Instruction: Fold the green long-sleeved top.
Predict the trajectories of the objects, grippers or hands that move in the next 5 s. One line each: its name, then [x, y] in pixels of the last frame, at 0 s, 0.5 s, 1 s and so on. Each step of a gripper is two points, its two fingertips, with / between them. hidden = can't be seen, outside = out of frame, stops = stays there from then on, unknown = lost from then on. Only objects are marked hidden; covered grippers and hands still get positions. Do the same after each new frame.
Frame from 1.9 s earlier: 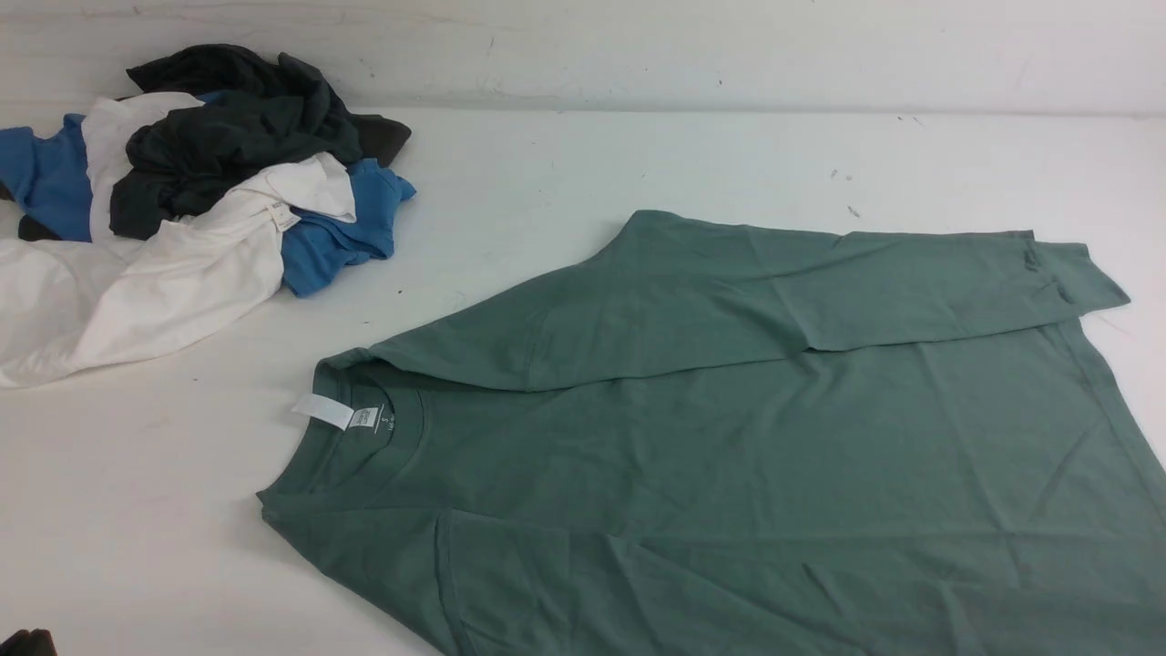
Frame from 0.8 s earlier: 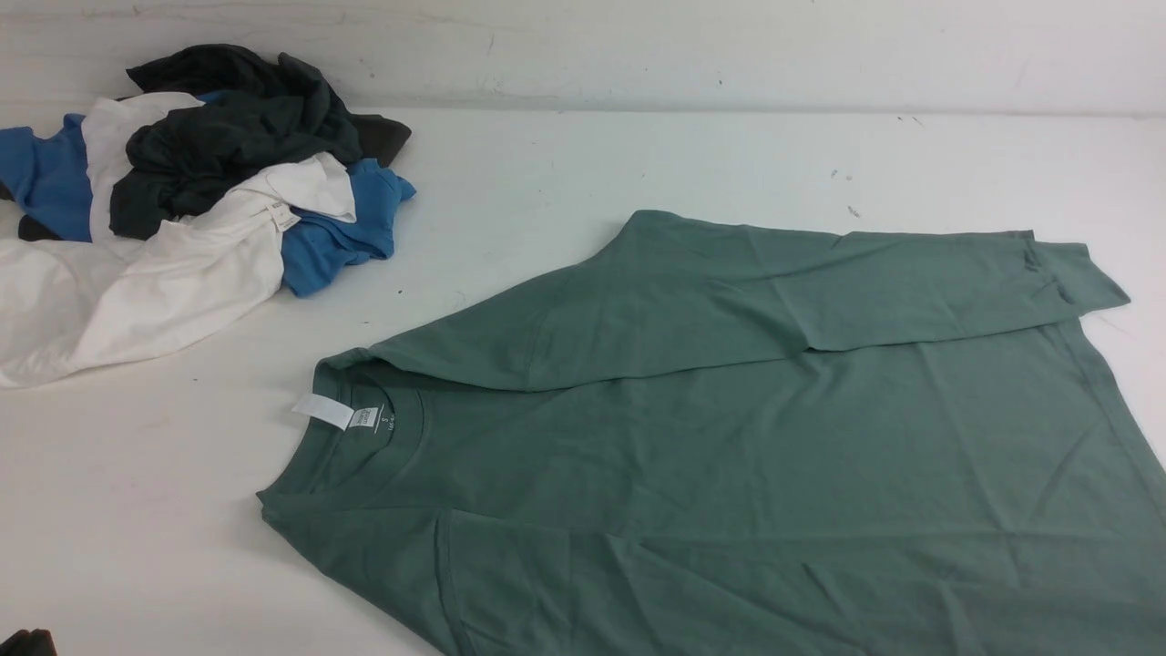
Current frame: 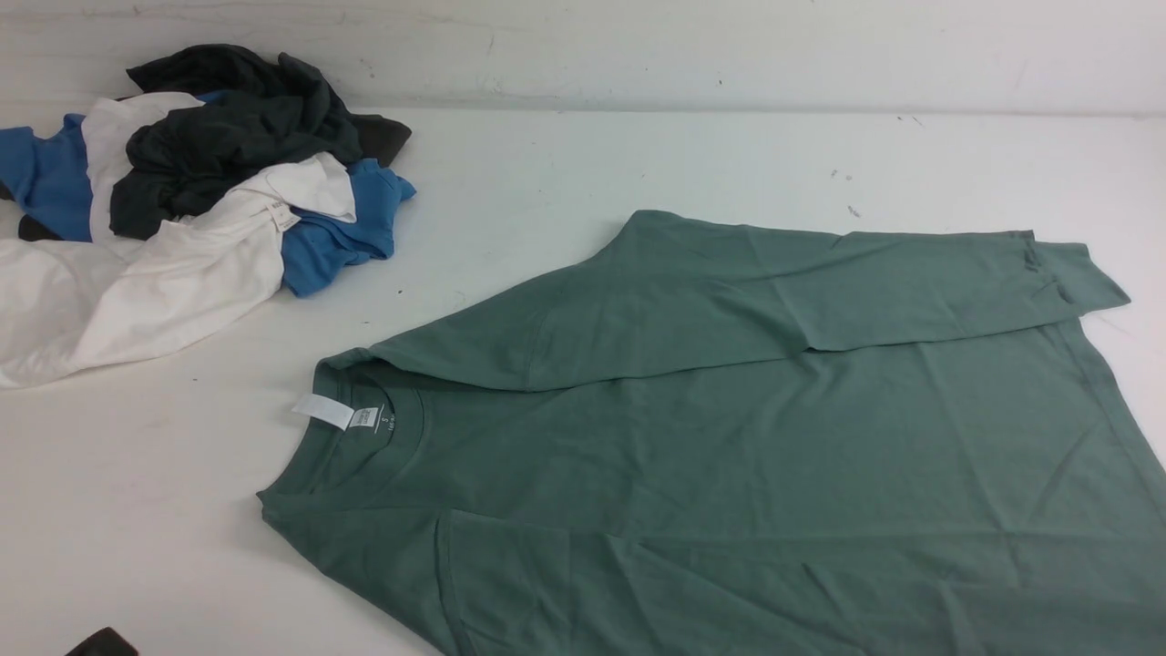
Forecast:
robot's left gripper: [112, 651]/[112, 651] [55, 571]/[55, 571] [53, 570]/[53, 570] [218, 621]/[218, 621] [219, 555]/[219, 555] [219, 553]/[219, 553] [222, 558]/[222, 558] [220, 555]/[220, 555] [213, 545]/[213, 545] stops
robot's right gripper: outside outside outside outside outside outside outside outside outside [1131, 226]/[1138, 227] [1084, 212]/[1134, 220]

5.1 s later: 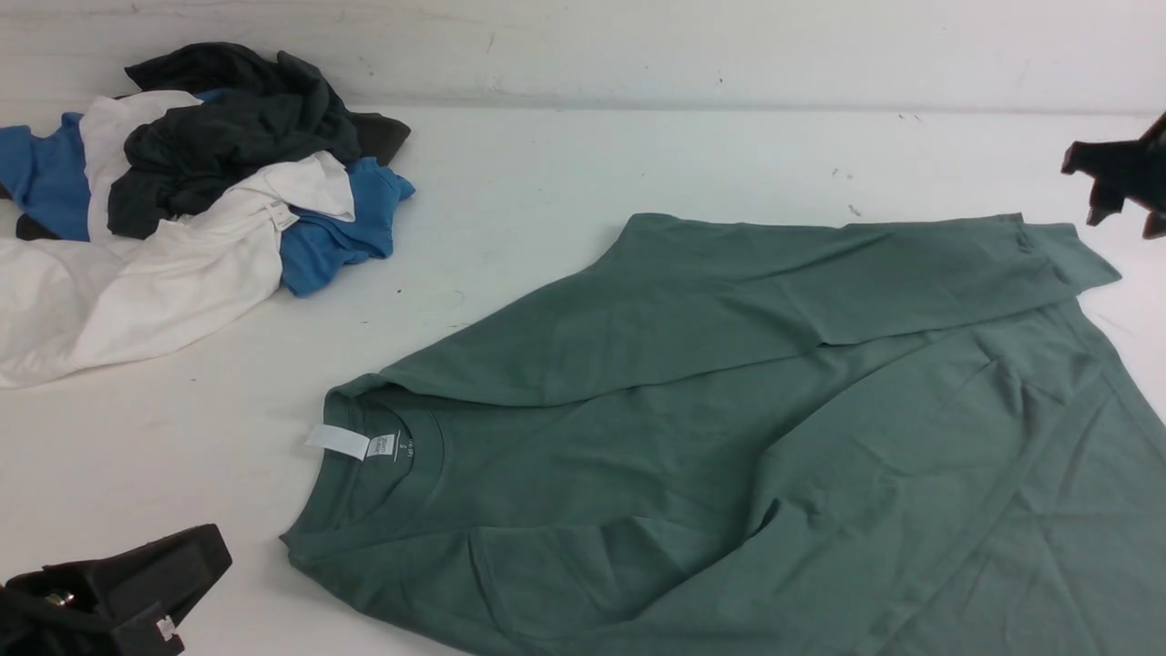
green long-sleeved top: [796, 474] [796, 474] [796, 474] [797, 471] [798, 479] [798, 479] [798, 479] [793, 480] [780, 481] [719, 485] [676, 488]
robot's left gripper: [212, 543]/[212, 543] [204, 534]/[204, 534] [211, 542]/[211, 542] [249, 456]/[249, 456] [318, 506]/[318, 506] [304, 473]/[311, 472] [247, 619]/[302, 608] [284, 573]/[336, 561] [318, 573]/[325, 571] [140, 534]/[143, 533] [136, 553]/[146, 547]
robot's right gripper: [1100, 224]/[1149, 236] [1057, 264]/[1097, 279] [1080, 276]/[1081, 276] outside outside [1163, 468]/outside outside outside outside [1142, 574]/outside outside

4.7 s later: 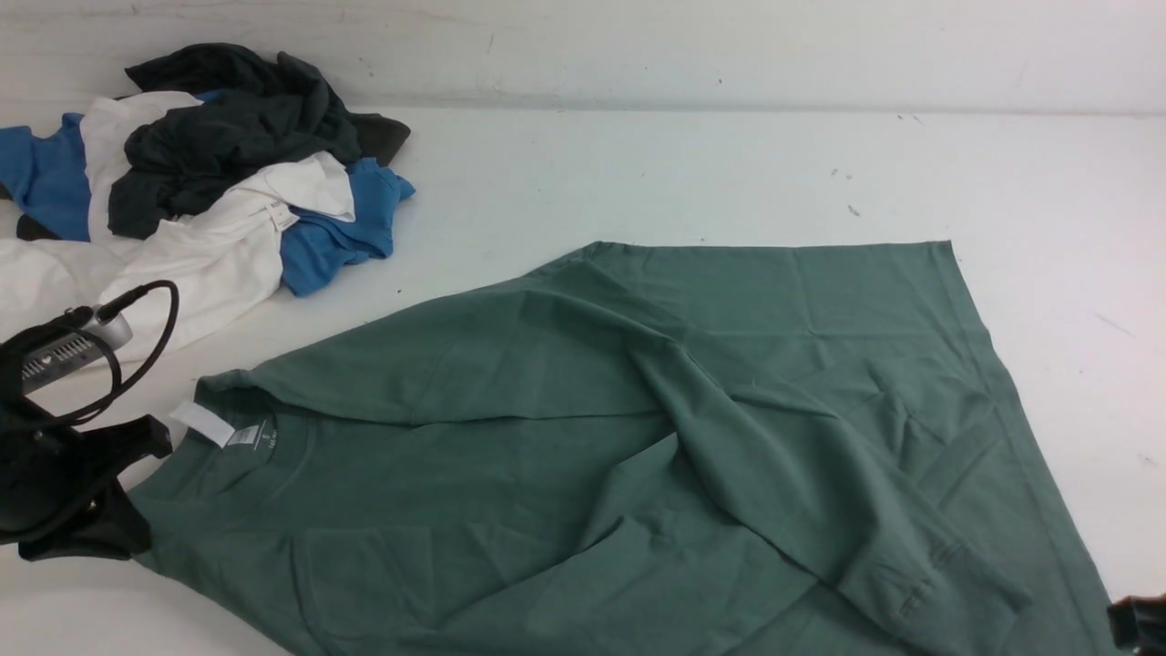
green long-sleeved top: [676, 488] [676, 488] [676, 488] [676, 488] [678, 489] [684, 491] [689, 477] [697, 424] [685, 389] [641, 368] [641, 368]
robot's left gripper: [138, 542]/[142, 540] [115, 563]/[145, 548] [121, 570]/[169, 551] [110, 564]/[159, 548] [141, 594]/[187, 576] [167, 585]/[172, 583] [137, 568]/[142, 566] [147, 408]/[152, 406] [222, 347]/[226, 345] [232, 341]/[250, 332] [205, 259]/[240, 245]
robot's right gripper: outside outside outside outside outside outside outside outside [1045, 197]/[1052, 200] [947, 236]/[984, 248] [908, 130]/[922, 132]

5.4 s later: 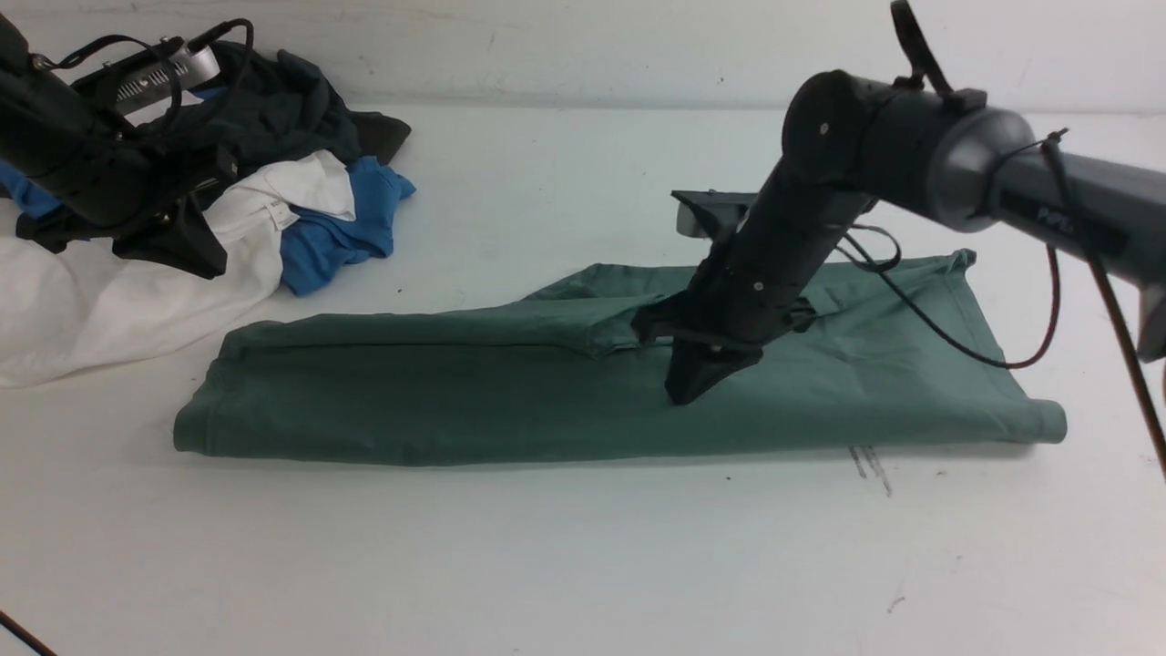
green long-sleeved top: [641, 368] [638, 362] [636, 358] [636, 358] [637, 360] [638, 361] [639, 361] [641, 361] [610, 364] [515, 369] [473, 378]
robot's left gripper: [222, 268]/[222, 268] [222, 269]/[222, 269] [222, 272]/[222, 272] [221, 269]/[221, 269] [221, 272]/[226, 270] [173, 341]/[189, 338] [166, 389]/[215, 378] [234, 438]/[283, 415] [140, 398]/[147, 396] [101, 98]/[108, 94] [605, 309]/[612, 308]
robot's right gripper: [676, 391]/[676, 391] [615, 305]/[615, 305] [730, 187]/[730, 187] [968, 277]/[968, 277] [1026, 415]/[1026, 415] [1080, 245]/[1081, 245] [1093, 397]/[1094, 397] [1090, 401]/[1091, 401] [1088, 397]/[1089, 397] [1073, 385]/[1074, 385] [1065, 384]/[1066, 384]

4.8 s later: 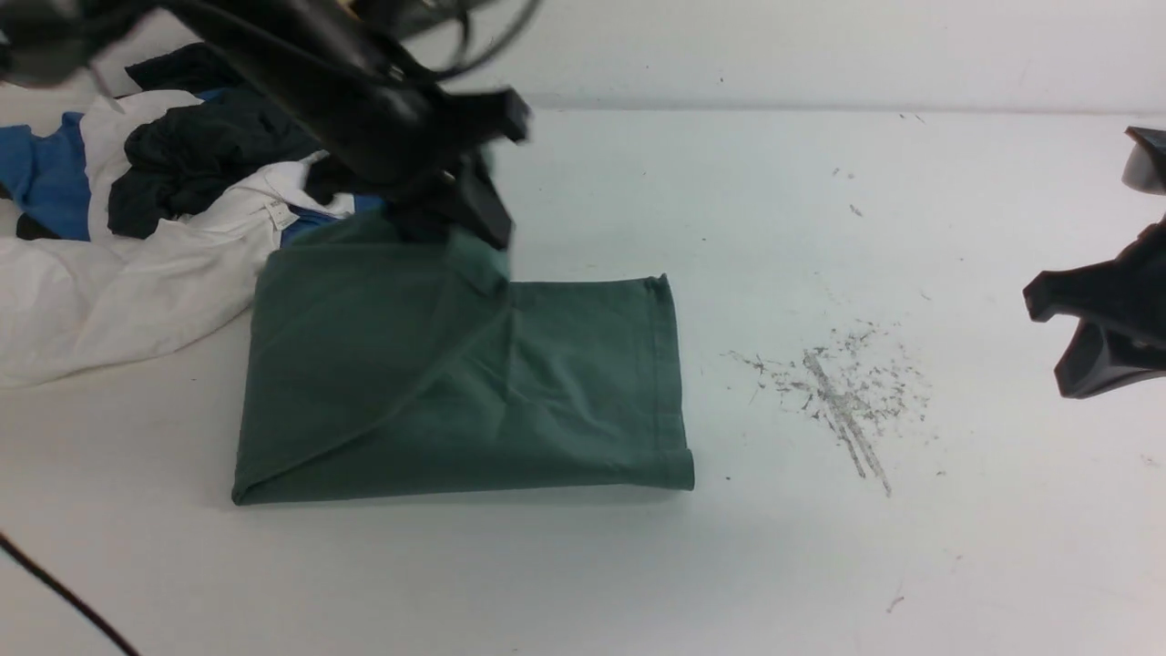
green long-sleeved top: [452, 372] [514, 390] stops
robot's left gripper: [503, 245]/[510, 244] [664, 374]/[679, 374] [623, 215]/[671, 211] [457, 51]/[457, 51] [422, 106]/[422, 106] [422, 106]/[422, 106] [421, 119]/[421, 119] [271, 266]/[271, 266] [134, 560]/[134, 560] [127, 534]/[127, 534] [120, 419]/[120, 419]
robot's right gripper: [1069, 384]/[1070, 384] [1053, 382]/[1054, 382] [1023, 387]/[1024, 387] outside outside outside outside outside stops

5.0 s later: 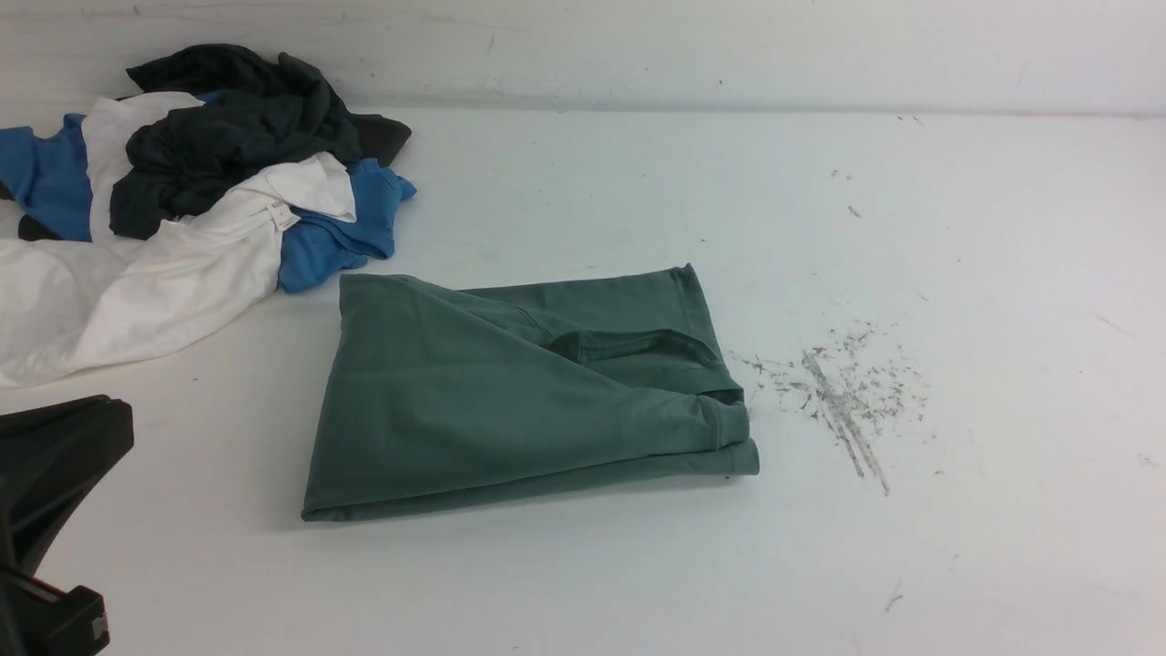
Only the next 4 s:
robot's left gripper: [120, 419]/[120, 419] [121, 420]/[121, 420] [70, 498]/[70, 498] [54, 645]/[54, 645] outside outside outside stops

